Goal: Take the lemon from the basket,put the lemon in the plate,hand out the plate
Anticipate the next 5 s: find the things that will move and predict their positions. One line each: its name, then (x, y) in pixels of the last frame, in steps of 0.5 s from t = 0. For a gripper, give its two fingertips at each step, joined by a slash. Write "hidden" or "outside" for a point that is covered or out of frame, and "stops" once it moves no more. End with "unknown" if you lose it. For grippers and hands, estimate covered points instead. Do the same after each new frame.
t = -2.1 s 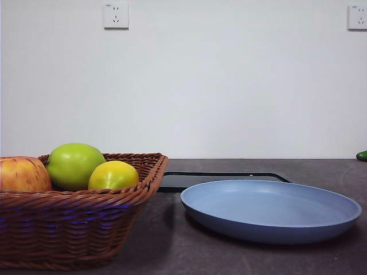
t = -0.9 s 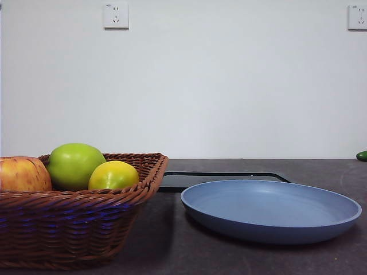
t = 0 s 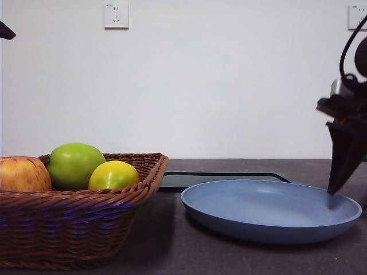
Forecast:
yellow lemon: (114, 181) (114, 181) (114, 181) (113, 181) (112, 181) (117, 155) (155, 58) (221, 84) (240, 116) (238, 127) (228, 134)
blue plate: (271, 211) (270, 210) (274, 148) (277, 129) (277, 125) (279, 129) (288, 144) (267, 144) (262, 149) (255, 150) (239, 148)
left gripper: (14, 37)/(40, 0) (13, 39)/(38, 1) (25, 67)/(60, 25) (67, 122)/(109, 92) (85, 182)/(134, 167) (98, 168)/(142, 159) (135, 70)/(177, 55) (199, 97)/(246, 84) (210, 93)/(258, 77) (202, 65)/(247, 41) outside
right gripper: (331, 194)/(357, 211) (334, 208)/(340, 213) (339, 148)/(344, 154) (342, 130)/(348, 136) (343, 127)/(349, 132) (345, 129)/(351, 134) (354, 139)/(360, 144) (337, 141)/(343, 147) (336, 145)/(341, 150) (327, 146)/(332, 151) (293, 145)/(298, 149)

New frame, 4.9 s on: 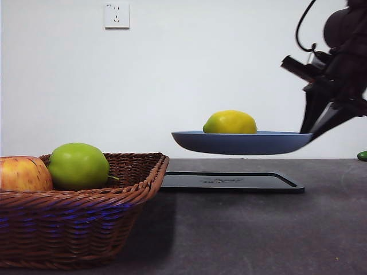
yellow lemon: (230, 126) (222, 154) (232, 163) stops
blue plate: (242, 142) (231, 164) (240, 173) stops
left gripper: outside outside outside outside (79, 6)/(123, 0) (38, 27)/(79, 0) (34, 26)/(74, 0) outside outside outside outside
right gripper: (300, 139)/(306, 143) (276, 160)/(280, 165) (288, 160)/(298, 167) (301, 117)/(314, 123) outside (321, 44)/(361, 0) (332, 41)/(366, 0) (335, 37)/(366, 0) (336, 35)/(366, 0) (336, 35)/(366, 0) (342, 32)/(366, 0)

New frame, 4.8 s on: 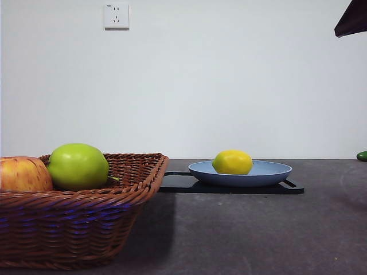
right gripper: (336, 35)/(366, 0) (349, 28)/(366, 0) (362, 21)/(366, 0) outside outside outside outside outside outside outside outside

